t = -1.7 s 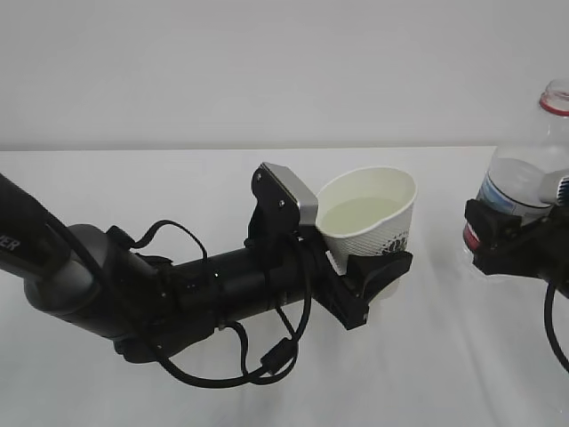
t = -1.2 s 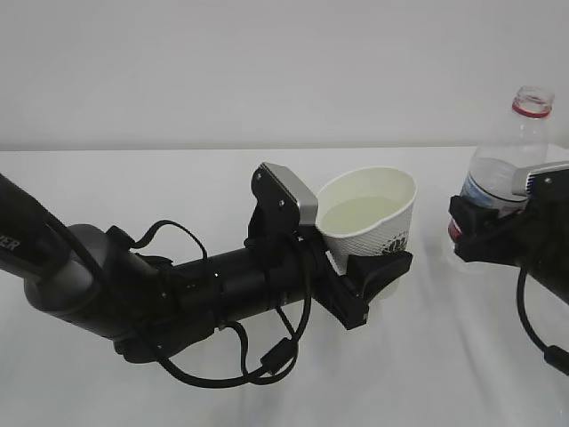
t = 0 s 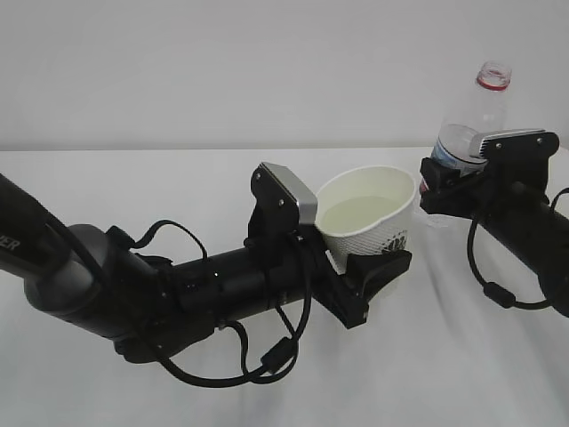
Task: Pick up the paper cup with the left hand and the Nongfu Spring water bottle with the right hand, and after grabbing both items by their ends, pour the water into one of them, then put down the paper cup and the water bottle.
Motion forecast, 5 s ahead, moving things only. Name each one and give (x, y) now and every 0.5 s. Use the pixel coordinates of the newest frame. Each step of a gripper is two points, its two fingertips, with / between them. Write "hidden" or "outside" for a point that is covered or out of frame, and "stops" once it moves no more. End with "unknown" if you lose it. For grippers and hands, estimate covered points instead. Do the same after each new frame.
clear water bottle with red label: (462, 148) (461, 156) (459, 163) (458, 171) (456, 172) (454, 172) (450, 174) (447, 176) stops
robot's right gripper: (428, 168)/(461, 163) (421, 172)/(454, 167) (423, 192)/(456, 186) (423, 191)/(457, 186) (419, 191)/(460, 185) (418, 191)/(458, 185) (412, 194)/(452, 187) (406, 196)/(449, 188) (406, 197)/(449, 188) (416, 193)/(462, 183) (423, 226)/(469, 216)

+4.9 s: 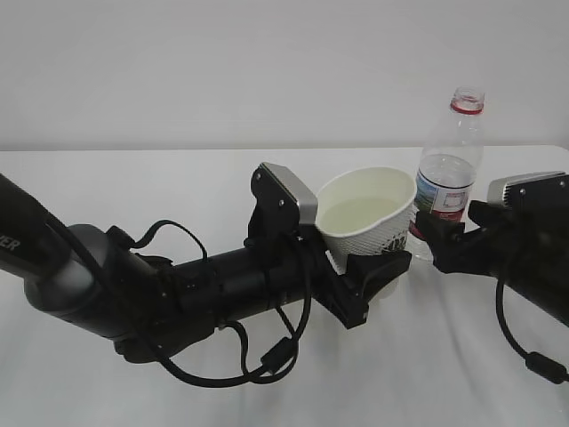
white paper cup: (367, 229) (367, 229) (365, 232) (358, 229) (337, 209) (306, 198) (263, 191) (217, 183) (174, 174) (140, 166) (126, 166)
robot's left gripper: (367, 227)/(401, 256) (367, 227)/(401, 256) (363, 234)/(397, 263) (358, 229)/(392, 255) (338, 213)/(374, 234) (300, 199)/(337, 213) (247, 201)/(284, 211) (204, 193)/(239, 199) (168, 184)/(204, 187) (133, 177)/(169, 178) (119, 181)/(156, 180)
robot's right gripper: (422, 222)/(468, 212) (440, 215)/(490, 204) (483, 208)/(539, 203) (491, 212)/(547, 207) stops

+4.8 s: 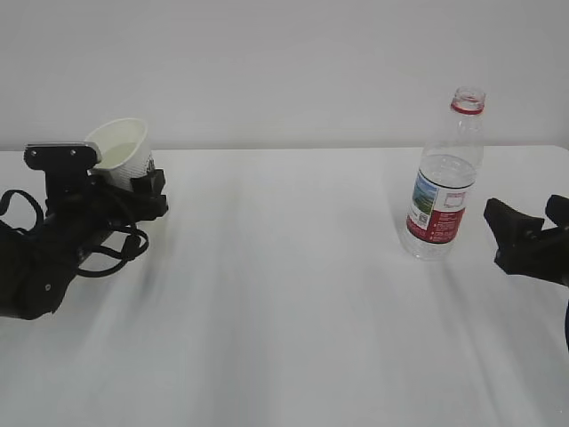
white paper cup: (125, 164) (126, 172) (127, 180) (128, 188) (127, 191) stops
robot's left gripper: (120, 177)/(157, 176) (120, 188)/(157, 187) (121, 199)/(157, 199) (120, 199)/(157, 198) (118, 199)/(159, 198) (114, 196)/(162, 195) (114, 200)/(162, 200) (106, 227)/(154, 226) (95, 233)/(144, 233) (88, 234)/(138, 234) (70, 258)/(121, 258)

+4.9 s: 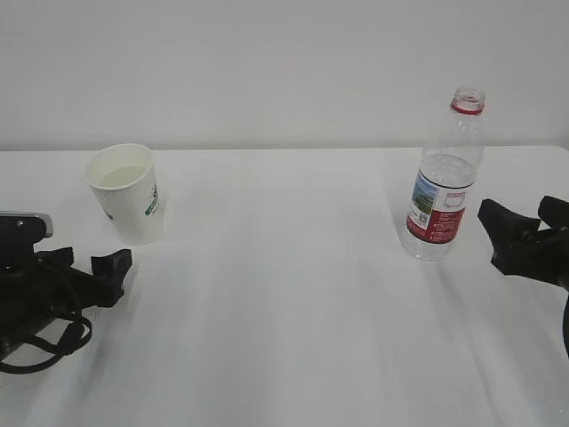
robot's left gripper: (73, 257)/(123, 257) (62, 239)/(113, 240) (50, 192)/(101, 193) (29, 170)/(82, 170) (12, 166)/(66, 166) (7, 159)/(62, 158) outside/(34, 109) outside outside outside outside
robot's right gripper: (487, 213)/(539, 208) (487, 203)/(539, 197) (510, 179)/(566, 174) (528, 171)/outside (537, 141)/outside (562, 112)/outside outside outside outside stops

